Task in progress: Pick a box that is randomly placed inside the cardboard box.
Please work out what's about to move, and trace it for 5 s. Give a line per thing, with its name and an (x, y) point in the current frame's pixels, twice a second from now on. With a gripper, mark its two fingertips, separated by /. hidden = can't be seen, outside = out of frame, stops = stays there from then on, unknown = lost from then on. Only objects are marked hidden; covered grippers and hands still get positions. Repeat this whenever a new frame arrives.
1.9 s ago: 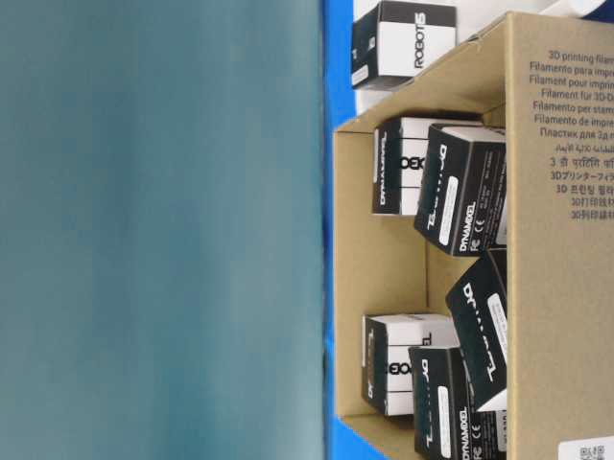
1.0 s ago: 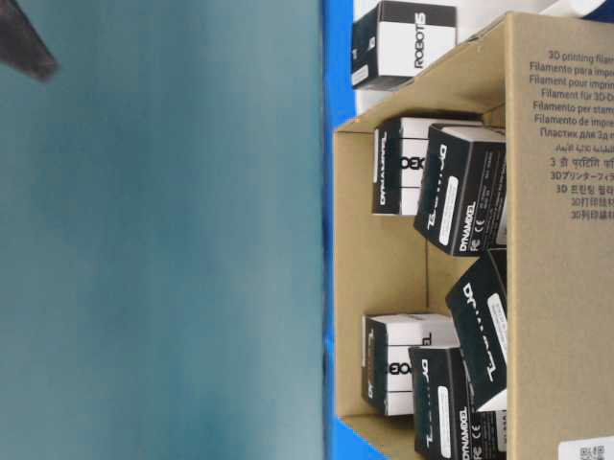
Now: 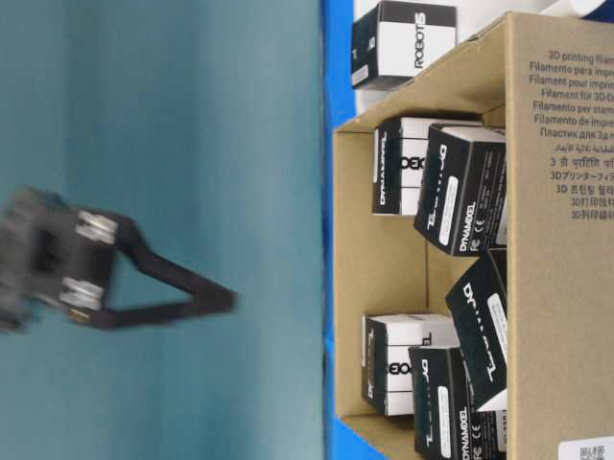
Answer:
black robot gripper: (235, 301)/(229, 299) (285, 337)/(279, 335) (355, 371)/(342, 366) (387, 367)/(372, 362) (418, 362)/(400, 359) (428, 361)/(408, 357) (432, 359)/(412, 355) (413, 352)/(396, 349) (430, 353)/(410, 350) (448, 359)/(425, 355) (455, 368)/(432, 363)

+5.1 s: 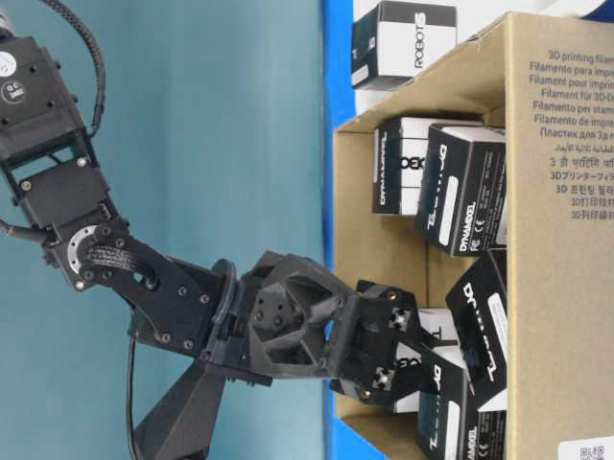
white and black Robotis box: (416, 360) (414, 363) (269, 287) (123, 211) (194, 37) hidden hidden hidden hidden hidden hidden
black robot gripper: (456, 370)/(434, 364) (444, 382)/(427, 376) (287, 298)/(274, 293) (129, 213)/(120, 209) outside outside outside outside outside outside outside

